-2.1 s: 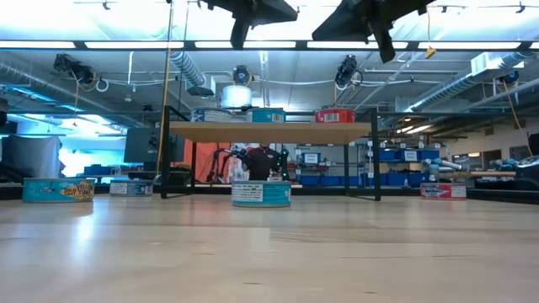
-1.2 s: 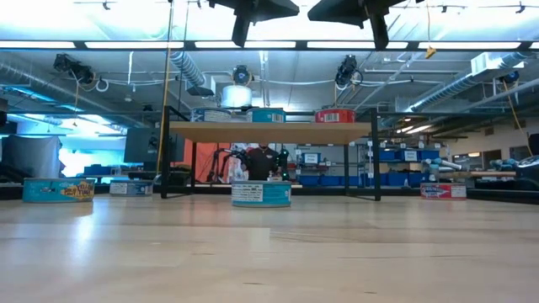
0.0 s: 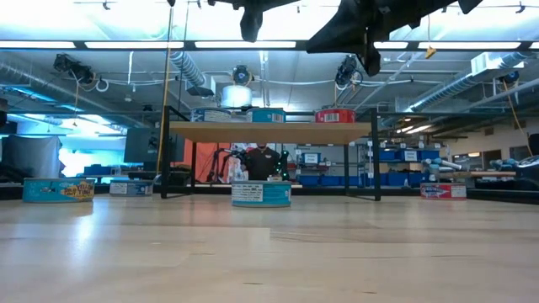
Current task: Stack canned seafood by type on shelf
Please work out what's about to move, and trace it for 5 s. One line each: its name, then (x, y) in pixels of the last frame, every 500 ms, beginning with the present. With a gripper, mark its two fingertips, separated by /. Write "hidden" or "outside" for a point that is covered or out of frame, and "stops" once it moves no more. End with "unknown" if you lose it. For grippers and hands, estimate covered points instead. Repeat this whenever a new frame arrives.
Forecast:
red tuna can: hidden hidden hidden hidden hidden hidden hidden hidden hidden (6, 193) (31, 197)
robot's left gripper: outside (255, 28)/(255, 28) (86, 16)/(86, 16) outside outside outside (26, 123)/(26, 123) outside outside outside (111, 151)/(111, 151)
robot's right gripper: (306, 49)/(306, 49) (344, 72)/(344, 73) (346, 74)/(346, 74) (339, 73)/(339, 73) (336, 69)/(336, 69) (334, 66)/(334, 66) (332, 56)/(332, 56) (335, 46)/(335, 46) (334, 48)/(334, 48) (331, 39)/(331, 39) (332, 32)/(332, 33)

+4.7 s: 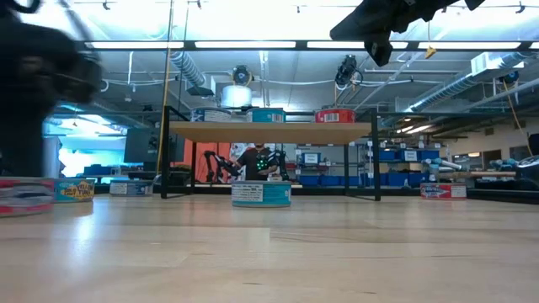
red tuna can: (15, 196) (41, 198) (46, 198) (94, 199) (159, 198) (196, 198) (222, 197) (232, 197) (232, 197) (232, 197) (238, 198)
robot's left gripper: (38, 182)/(38, 182) (85, 128)/(85, 128) outside (43, 199)/(43, 199) (86, 228)/(86, 228) (183, 177)/(183, 177) (185, 166)/(185, 166) (214, 154)/(214, 154) (224, 168)/(224, 168) (231, 169)/(231, 169) (226, 181)/(226, 181)
robot's right gripper: (331, 36)/(331, 37) (334, 28)/(334, 29) (345, 22)/(345, 23) outside outside outside outside (281, 81)/(284, 90) (276, 164)/(276, 164) (284, 178)/(284, 178) (266, 170)/(266, 170)

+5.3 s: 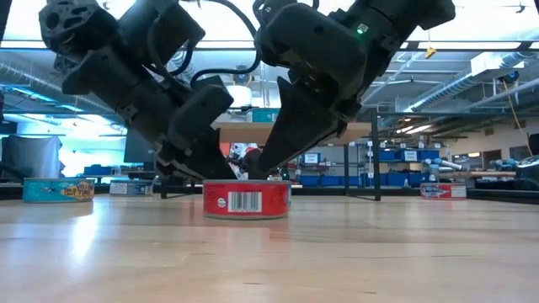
red tuna can: (246, 199) (260, 202) (271, 203) (271, 196) (260, 170) (266, 168) (273, 169) stops
robot's left gripper: (240, 191)/(240, 191) (231, 187)/(231, 187) (254, 197)/(254, 197) (256, 195)/(256, 195) (261, 191)/(261, 191) (258, 194)/(258, 194) (255, 196)/(255, 196) (250, 196)/(250, 196) (190, 167)/(190, 167) (174, 170)/(174, 170) (168, 174)/(168, 174)
robot's right gripper: (264, 170)/(265, 170) (310, 154)/(310, 155) (304, 190)/(304, 190) (296, 181)/(296, 181) (255, 115)/(256, 116) (276, 125)/(277, 126) (275, 111)/(276, 112) (274, 110)/(276, 111) (285, 33)/(286, 39) (318, 22)/(294, 49) (302, 68)/(267, 84)

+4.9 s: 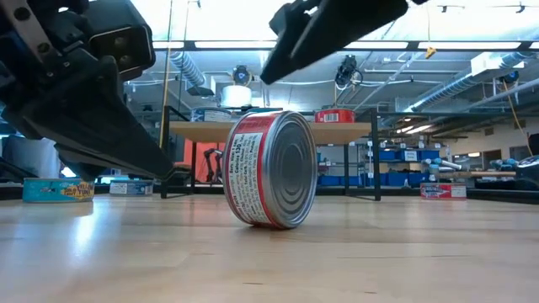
red tuna can: (270, 169) (270, 169) (270, 168) (269, 102) (300, 26) (312, 62) (323, 98) (326, 102) (328, 105) (328, 108) (327, 111)
robot's left gripper: (169, 174)/(169, 173) (166, 177)/(166, 176) (161, 179)/(161, 179) (168, 154)/(168, 153) (252, 63)/(252, 62) (276, 78)/(276, 78) (279, 84)/(279, 84) (278, 88)/(278, 88) stops
robot's right gripper: (302, 64)/(268, 81) (304, 117)/(263, 125) (302, 132)/(264, 140) (285, 68)/(268, 79) (304, 10)/(302, 10) (316, 37)/(316, 32) (322, 94)/(320, 88) (325, 99)/(324, 93) (327, 101)/(326, 96) (327, 108)/(326, 102) (329, 113)/(328, 106)

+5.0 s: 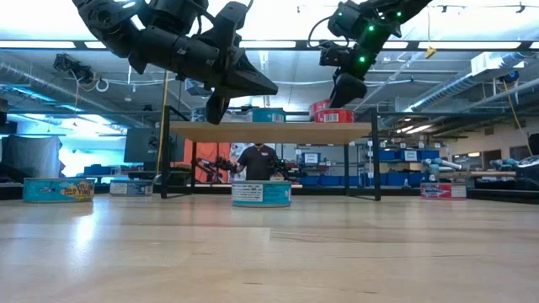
teal tuna can: (261, 194) (261, 194) (261, 194) (261, 194) (261, 194) (261, 194) (261, 194) (265, 194) (270, 194) stops
robot's left gripper: (277, 90)/(277, 89) (277, 89)/(278, 89) (274, 82)/(274, 81) (252, 54)/(252, 53) (229, 56)/(229, 56) (228, 81)/(228, 81) (236, 90)/(236, 88) (232, 135)/(237, 128) (227, 189)/(238, 181) stops
robot's right gripper: (329, 113)/(328, 106) (332, 114)/(331, 107) (330, 85)/(332, 83) (307, 53)/(307, 54) (285, 39)/(286, 40) (285, 46)/(285, 47) (285, 52)/(285, 53) (286, 54)/(286, 55) (285, 47)/(285, 47) (285, 39)/(285, 40) (285, 32)/(285, 33)

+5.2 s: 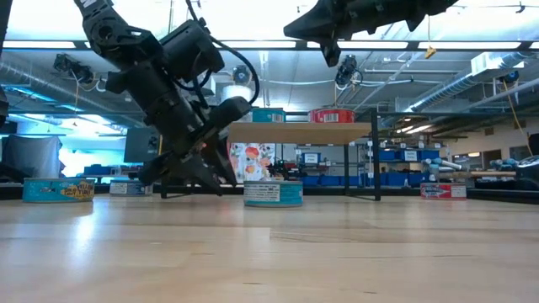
teal tuna can: (273, 194) (279, 194) (284, 194) (286, 194) (286, 194) (286, 194) (286, 194) (291, 194) (303, 188) (320, 161) (339, 105)
robot's left gripper: (223, 194)/(236, 186) (232, 190)/(245, 180) (247, 188)/(259, 177) (247, 189)/(259, 178) (248, 187)/(259, 177) (250, 186)/(262, 176) (248, 185)/(260, 178) (265, 191)/(277, 184) (274, 188)/(274, 188) (294, 167)/(294, 167) (317, 108)/(317, 108)
robot's right gripper: (284, 32)/(284, 32) (283, 31)/(283, 32) (283, 31)/(283, 31) (283, 30)/(283, 31) (283, 30)/(283, 31) (283, 30)/(283, 31) (283, 30)/(283, 31) (283, 30)/(283, 30) (283, 29)/(283, 30) (326, 9)/(326, 10) (390, 19)/(385, 28)

